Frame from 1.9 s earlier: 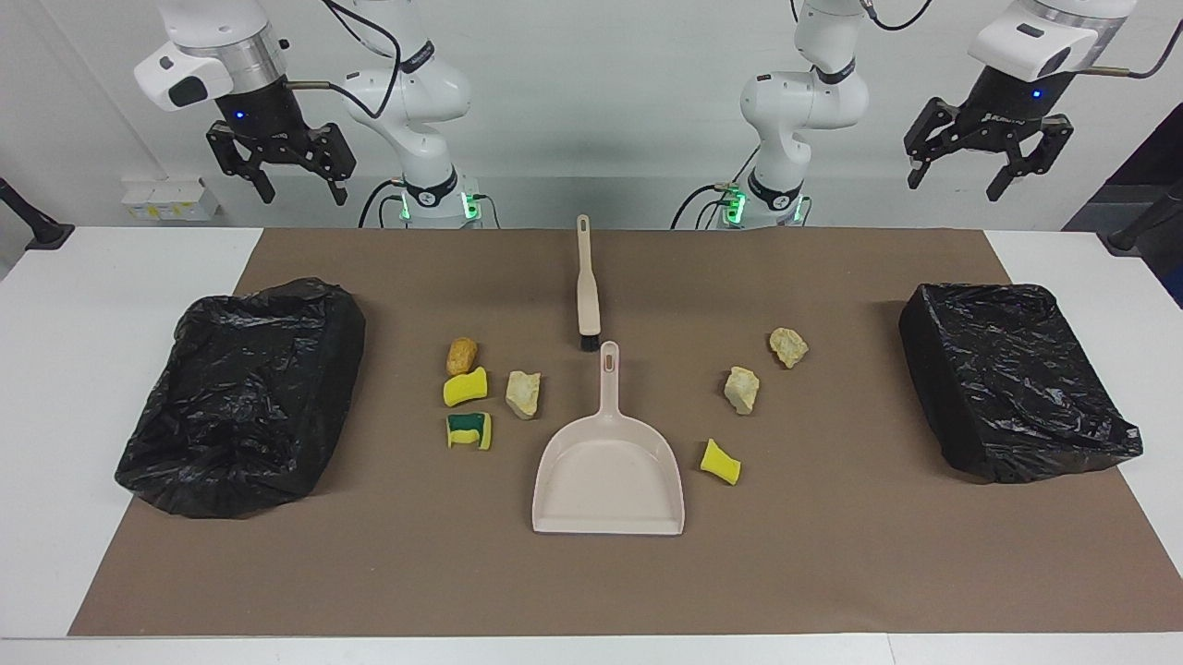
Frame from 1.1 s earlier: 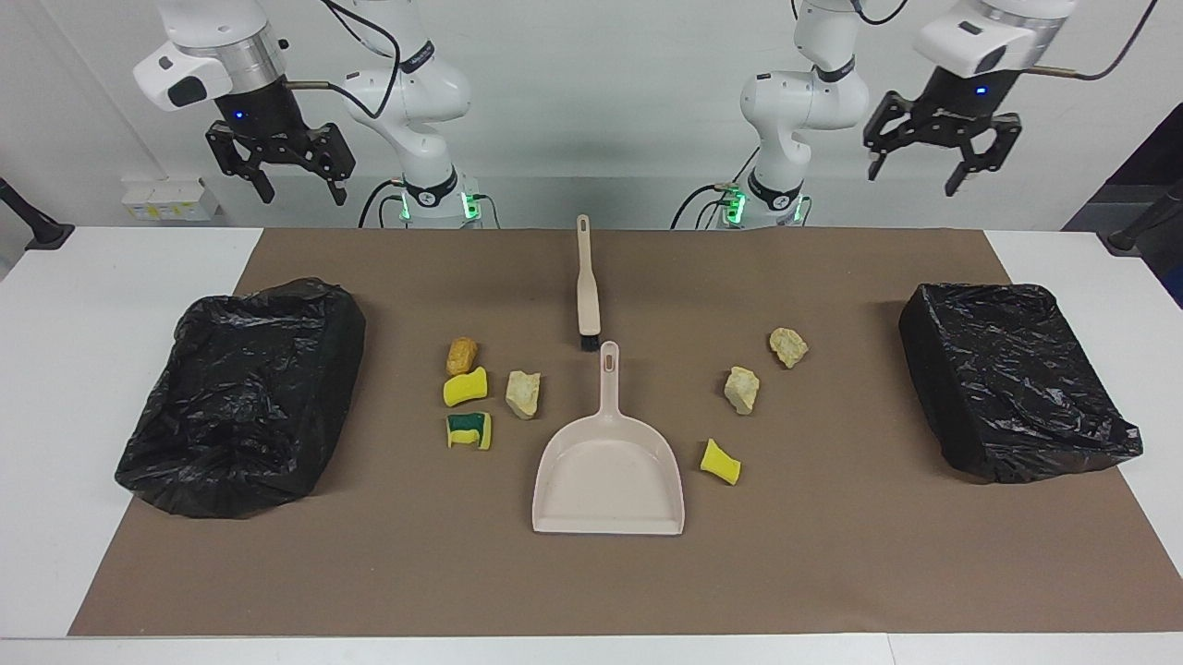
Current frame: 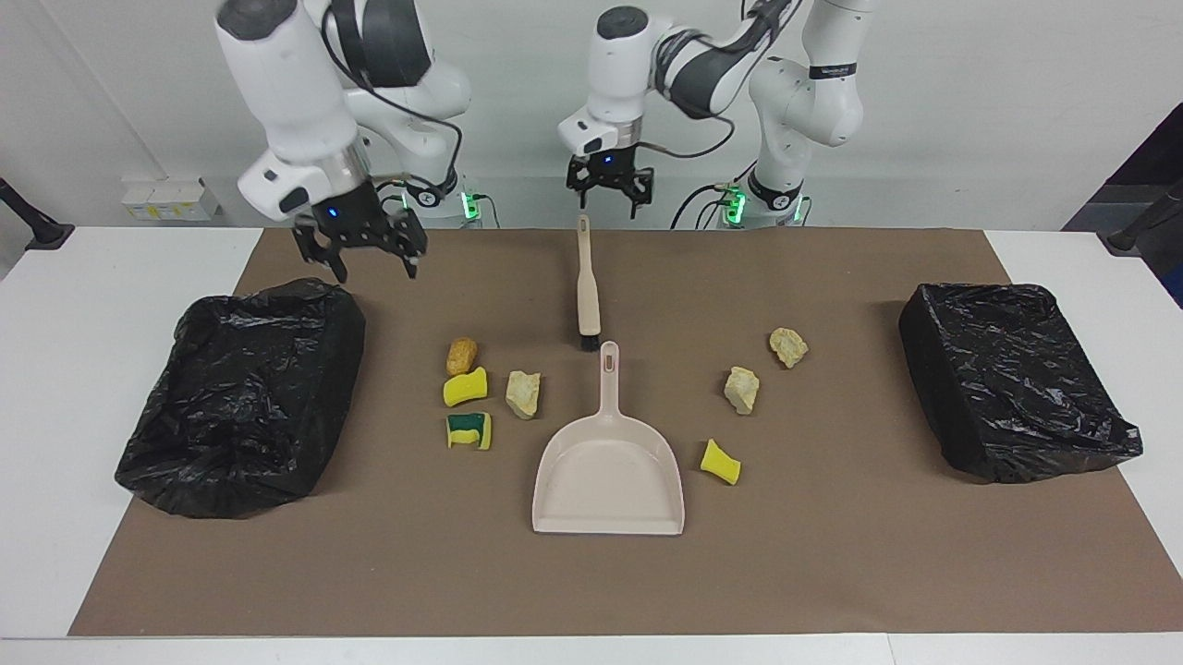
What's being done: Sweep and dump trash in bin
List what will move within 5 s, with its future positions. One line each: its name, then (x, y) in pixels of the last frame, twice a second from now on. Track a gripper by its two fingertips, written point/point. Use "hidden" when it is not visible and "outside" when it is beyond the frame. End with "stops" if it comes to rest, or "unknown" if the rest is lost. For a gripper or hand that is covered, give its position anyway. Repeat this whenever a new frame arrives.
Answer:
beige dustpan: (608, 464) (608, 464) (608, 464) (608, 464) (608, 464) (608, 464) (616, 464) (641, 412) (613, 366) (617, 352) (631, 357)
beige hand brush: (588, 292) (588, 292) (583, 292) (640, 286) (732, 294) (817, 320) (869, 329) (874, 332) (824, 338) (782, 347) (742, 348)
pale bread chunk: (787, 345) (787, 345) (787, 345) (787, 345) (787, 345) (787, 345) (787, 345) (787, 345) (777, 345) (754, 347) (716, 345)
pale bread chunk: (741, 390) (741, 390) (741, 390) (741, 390) (741, 390) (741, 390) (741, 390) (741, 390) (741, 390) (741, 390) (717, 390)
robot's left gripper: (588, 205)/(635, 215) (557, 239)/(598, 247) (573, 249)/(588, 251) (623, 238)/(636, 237) (709, 242)/(722, 238) (775, 270)/(788, 263) (817, 288)/(828, 281) (823, 292)/(834, 284) (779, 289)/(792, 284) (755, 293)/(768, 291) (731, 295)/(744, 296)
robot's right gripper: (342, 272)/(407, 268) (453, 356)/(511, 357) (508, 359)/(565, 359) (559, 374)/(615, 377) (573, 387)/(627, 386) (583, 389)/(633, 388) (597, 389)/(614, 388) (570, 358)/(584, 347) (517, 334)/(523, 319) (539, 330)/(544, 316) (559, 336)/(564, 322)

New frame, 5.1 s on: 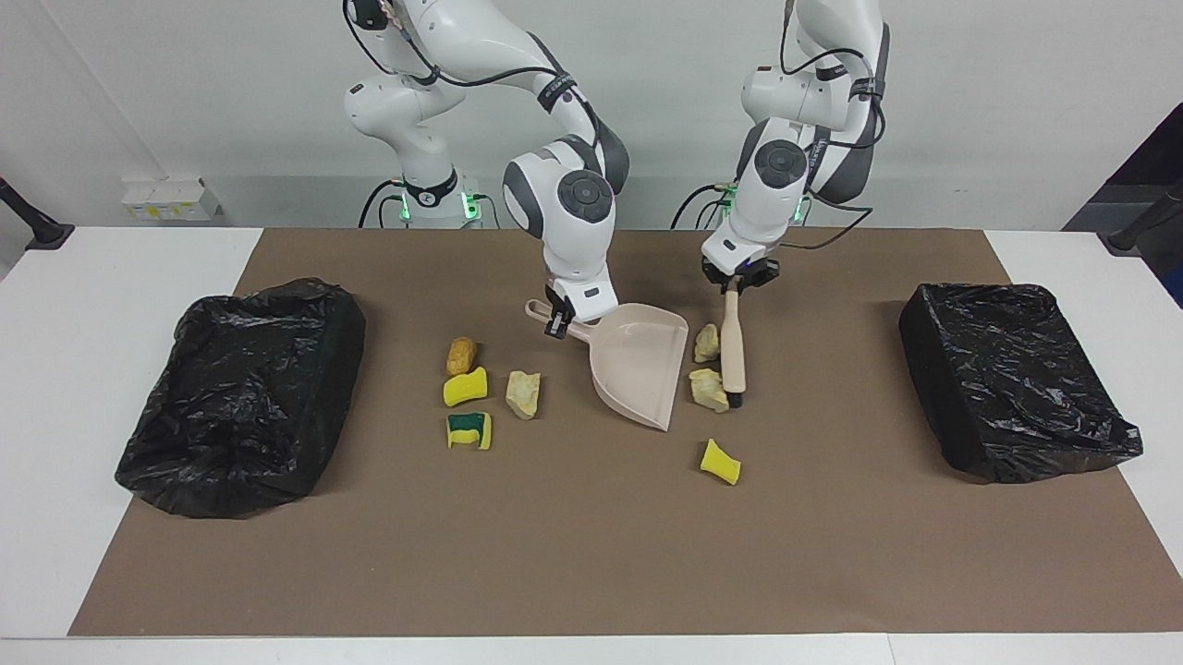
beige dustpan: (632, 358) (632, 358) (632, 365) (641, 385) (641, 412) (646, 414) (647, 414) (647, 414) (647, 414) (645, 413) (623, 406)
beige hand brush: (732, 347) (661, 318) (667, 330) (695, 374) (755, 427) (782, 470) (772, 467) (739, 436) (696, 418) (711, 423) (731, 425)
pale bread chunk: (706, 344) (640, 319) (641, 337) (650, 361) (656, 385) (661, 386) (662, 386) (660, 386) (660, 382) (658, 381) (636, 373)
pale bread chunk: (708, 390) (629, 376) (621, 369) (628, 394) (628, 420) (634, 421) (636, 421) (633, 422) (621, 414) (619, 413) (598, 404)
yellow sponge wedge: (719, 462) (719, 462) (719, 462) (719, 462) (719, 462) (719, 462) (719, 460) (694, 433) (656, 407) (656, 409) (634, 403)
robot's left gripper: (722, 292)/(735, 293) (670, 271)/(682, 276) (673, 274)/(686, 279) (709, 318)/(724, 323) (782, 374)/(797, 381) (826, 421)/(840, 430) (816, 425)/(829, 435) (780, 391)/(791, 401) (726, 364)/(738, 373) stops
robot's right gripper: (559, 336)/(564, 323) (559, 335)/(565, 322) (559, 335)/(566, 322) (561, 349)/(569, 336) (562, 377)/(570, 365) (569, 381)/(577, 368) (569, 382)/(576, 368) (569, 381)/(576, 368) (569, 381)/(576, 368) (569, 381)/(576, 368) (545, 376)/(552, 362)

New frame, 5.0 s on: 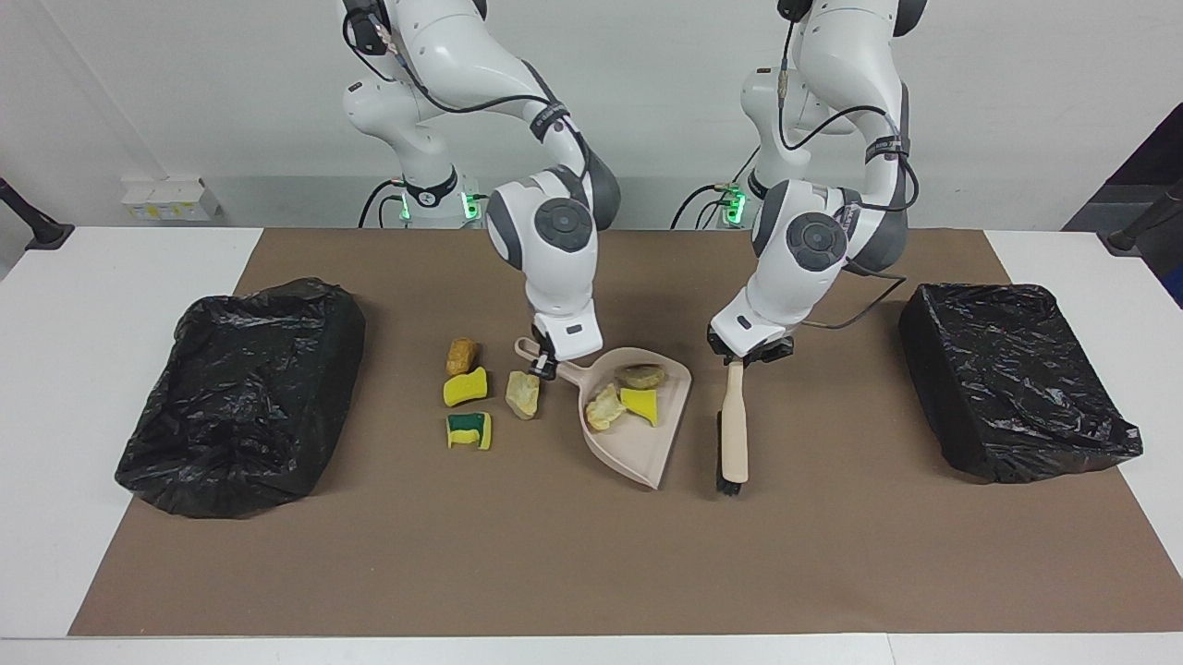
beige dustpan: (628, 408) (539, 374) (429, 343) (271, 328) (210, 323) (193, 325) (171, 302) (291, 315) (447, 357) (547, 400) (594, 412)
beige hand brush: (732, 427) (713, 392) (661, 332) (628, 276) stops
pale bread chunk: (641, 375) (560, 341) (462, 312) (315, 301) (266, 300) (312, 320) (314, 321) hidden (314, 321) stops
pale bread chunk: (604, 406) (511, 374) (401, 341) (246, 327) (192, 326) (270, 355) (277, 365) stops
yellow sponge wedge: (640, 405) (554, 374) (448, 345) (296, 330) (244, 329) (302, 347) (303, 344) hidden (303, 344) stops
robot's left gripper: (728, 363)/(742, 365) (696, 334)/(709, 334) (641, 279)/(653, 278) (614, 232)/(626, 231) (610, 222)/(622, 222) (609, 226)/(621, 225) (610, 228)/(622, 227) (599, 227)/(631, 226) (612, 262)/(659, 262) (699, 290)/(756, 296) (815, 261)/(883, 269)
robot's right gripper: (549, 377)/(556, 363) (453, 339)/(463, 324) (336, 294)/(350, 280) (175, 279)/(192, 266) (92, 283)/(106, 268) (76, 304)/(83, 287) (50, 279)/(56, 261) (183, 256)/(196, 242) (385, 279)/(403, 270) (506, 324)/(524, 319) (579, 329)/(596, 326)

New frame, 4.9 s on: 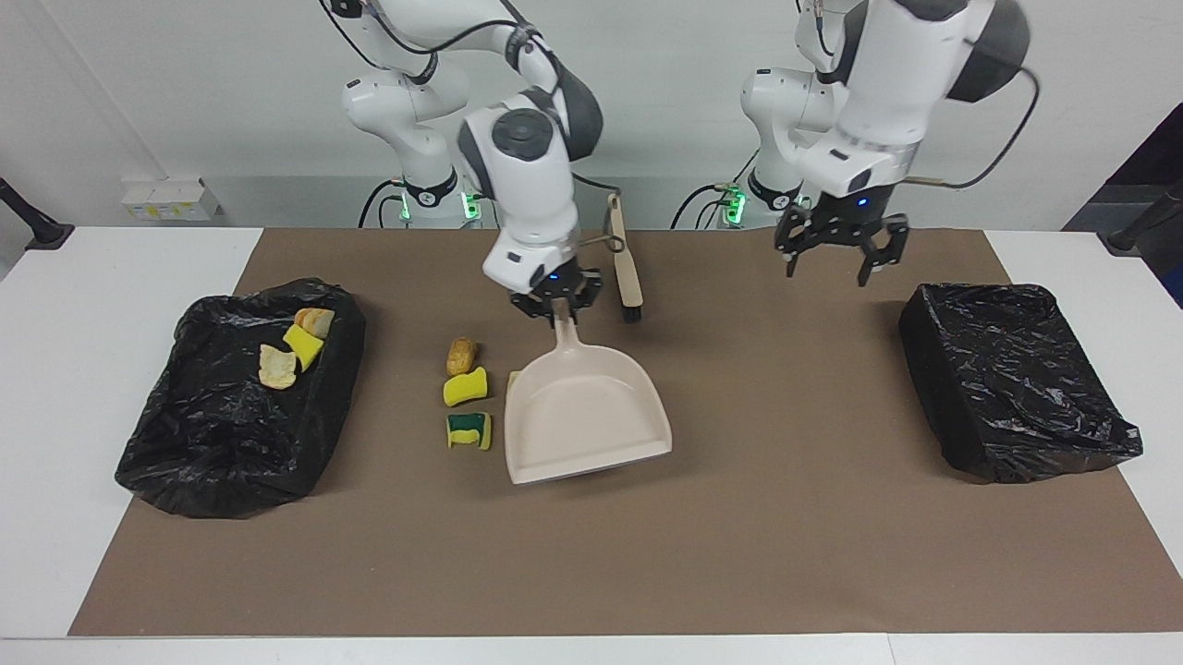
beige dustpan: (582, 406) (636, 433) (654, 444) stops
beige hand brush: (627, 268) hidden hidden hidden (627, 268) (627, 268) (627, 268) (627, 268) (624, 268) (569, 275) (500, 302)
robot's left gripper: (793, 274)/(860, 282) (855, 233)/(925, 245) (865, 237)/(937, 249) (892, 239)/(964, 249) (899, 240)/(971, 248) (818, 271)/(887, 284) (697, 314)/(756, 327) (628, 352)/(680, 360) (620, 376)/(667, 380) (642, 388)/(660, 389) (666, 369)/(682, 376)
robot's right gripper: (553, 326)/(571, 322) (632, 359)/(649, 357) (631, 370)/(648, 368) (615, 367)/(660, 363) (564, 283)/(619, 281) (587, 227)/(633, 220) (593, 227)/(634, 220) (598, 227)/(636, 220) (610, 229)/(622, 226) (577, 221)/(590, 220) (497, 247)/(510, 248)

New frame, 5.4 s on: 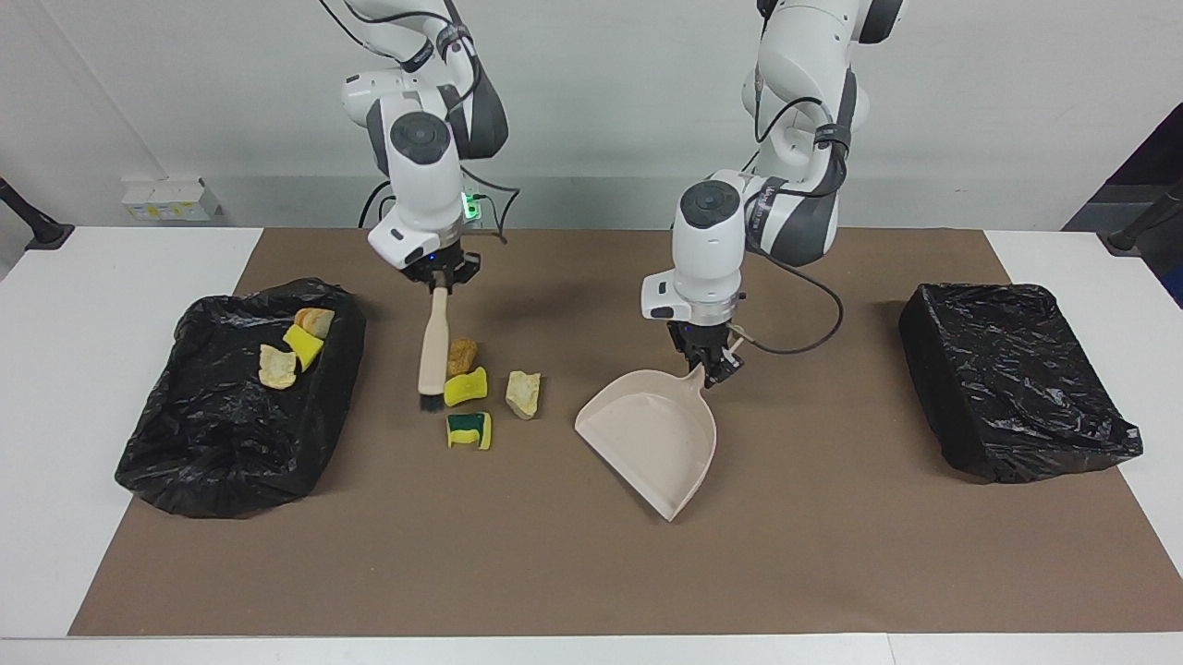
beige dustpan: (656, 432) (657, 418) (657, 402) (658, 389) (658, 382) (658, 382) (658, 382) (658, 382) (660, 382) (664, 383) (672, 386)
beige hand brush: (434, 345) (429, 382) (474, 386) (553, 371) (573, 351) (522, 325) (467, 319) (504, 333) (560, 343) (603, 344) (608, 335)
small brown bread roll: (462, 355) (462, 355) (478, 352) (500, 349) (508, 350) (510, 351) (510, 351) (535, 351) (584, 355) (629, 361) (640, 364)
yellow sponge piece: (466, 386) (466, 386) (502, 378) (572, 362) (612, 357) (621, 360) (621, 360) (621, 360) (633, 361) (649, 363) (658, 366)
green and yellow sponge: (470, 430) (470, 430) (511, 421) (591, 398) (633, 397) (640, 416) (640, 416) (640, 416) (641, 416) (645, 416) (653, 419)
pale bread chunk with crust: (523, 393) (523, 393) (548, 386) (601, 365) (636, 355) (649, 358) (649, 358) (649, 358) (658, 362) (670, 367) (680, 373)
robot's left gripper: (697, 375)/(711, 386) (720, 380)/(726, 394) (717, 377)/(723, 391) (714, 364)/(718, 377) (715, 361)/(719, 375) (716, 362)/(720, 375) (716, 362)/(720, 376) (716, 362)/(720, 376) (718, 363)/(722, 377) (724, 365)/(728, 379) (731, 367)/(735, 381)
robot's right gripper: (433, 293)/(447, 294) (398, 332)/(413, 331) (454, 331)/(467, 329) (536, 322)/(549, 320) (591, 307)/(604, 304) (506, 263)/(521, 260) (437, 257)/(451, 256) (496, 282)/(509, 280) (564, 296)/(576, 294) (606, 295)/(618, 292) (590, 287)/(603, 284)

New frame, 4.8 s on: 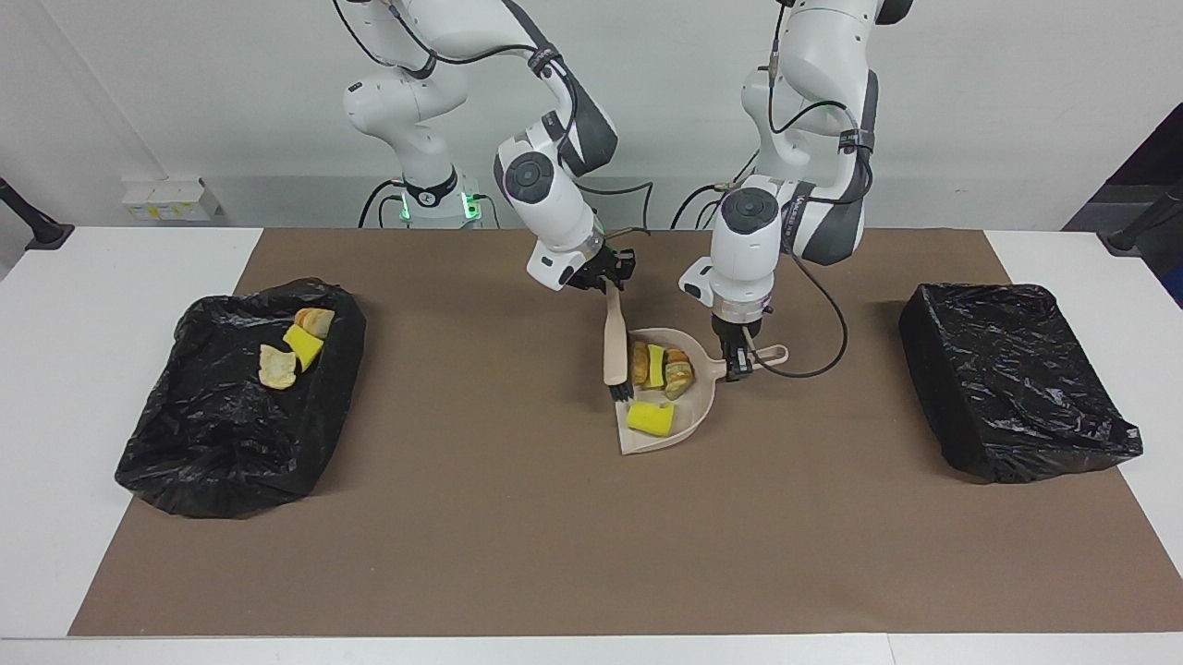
beige dustpan: (669, 384) (678, 388) (722, 390) (811, 376) (946, 352) (1060, 323) (1095, 333) (1090, 332) (1092, 326) (1027, 328) (962, 330)
beige hand brush: (616, 340) (597, 328) (582, 295) stops
small brown bread roll: (640, 364) (641, 364) (683, 364) (766, 352) (890, 334) (1001, 310) (1031, 322) (1002, 333) (965, 362) hidden hidden
yellow sponge piece: (656, 366) (661, 367) (705, 368) (790, 354) (916, 330) (1030, 304) (1060, 317) (1028, 328) (991, 351) hidden hidden
green and yellow sponge: (649, 417) (659, 421) (706, 423) (805, 411) (961, 383) (1095, 351) (1121, 363) (1084, 369) (1056, 380) (1059, 387) (1063, 395)
pale bread chunk with crust: (677, 371) (685, 375) (731, 375) (815, 359) (940, 334) (1057, 306) (1088, 313) (1053, 325) (1004, 351) hidden hidden
robot's left gripper: (728, 366)/(732, 380) (736, 368)/(741, 382) (780, 370)/(786, 384) (873, 345)/(883, 359) (997, 304)/(1015, 317) (1108, 263)/(1131, 273) (1160, 272)/(1181, 283) (1159, 276)/(1176, 289) outside outside (1030, 258)/(1049, 271)
robot's right gripper: (607, 291)/(619, 288) (577, 278)/(590, 275) (569, 242)/(582, 241) (570, 235)/(583, 234) (571, 241)/(583, 241) (572, 244)/(584, 244) (567, 249)/(591, 248) (566, 268)/(611, 265) (531, 290)/(585, 289) (412, 277)/(473, 277) (287, 244)/(354, 247)

